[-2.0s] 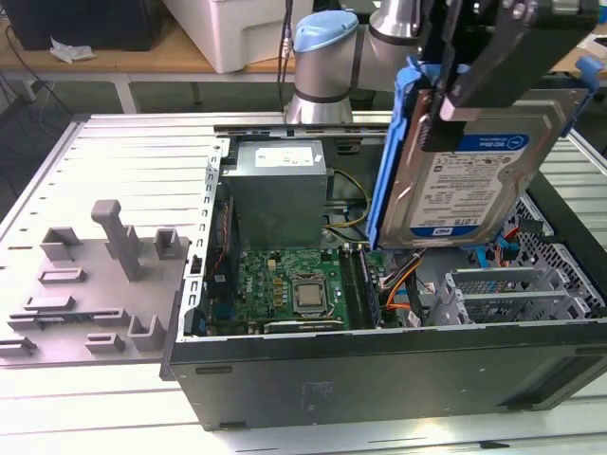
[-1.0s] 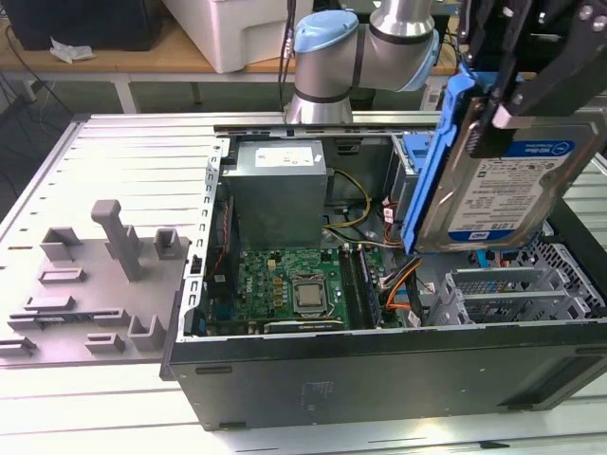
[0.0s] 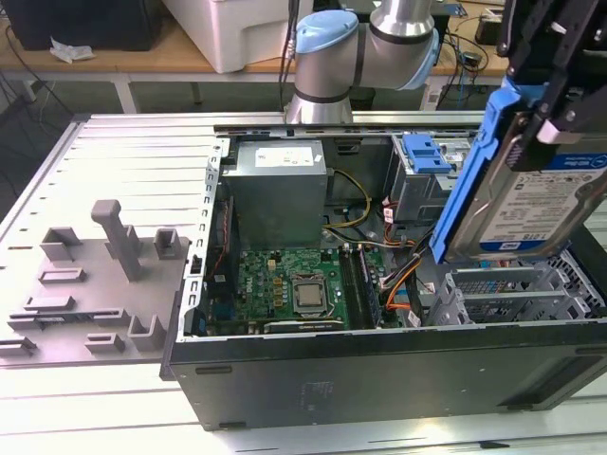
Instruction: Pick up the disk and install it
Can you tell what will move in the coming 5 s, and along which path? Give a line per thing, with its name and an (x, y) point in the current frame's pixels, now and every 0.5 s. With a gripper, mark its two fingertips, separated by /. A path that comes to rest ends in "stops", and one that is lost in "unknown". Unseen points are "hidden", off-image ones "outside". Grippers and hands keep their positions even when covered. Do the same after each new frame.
hard disk in blue caddy: (545, 180) (555, 187) (566, 194) (574, 202) (574, 213) (566, 216) (562, 219) (561, 222) (558, 220) (555, 219) (551, 217)
gripper: (505, 145)/(523, 170) (520, 151)/(539, 177) (530, 159)/(549, 185) (538, 166)/(558, 192) (540, 178)/(559, 205) (536, 184)/(555, 210) (533, 187)/(550, 213) (532, 190)/(549, 216) (531, 189)/(548, 213) (528, 187)/(544, 211) (524, 186)/(540, 210)

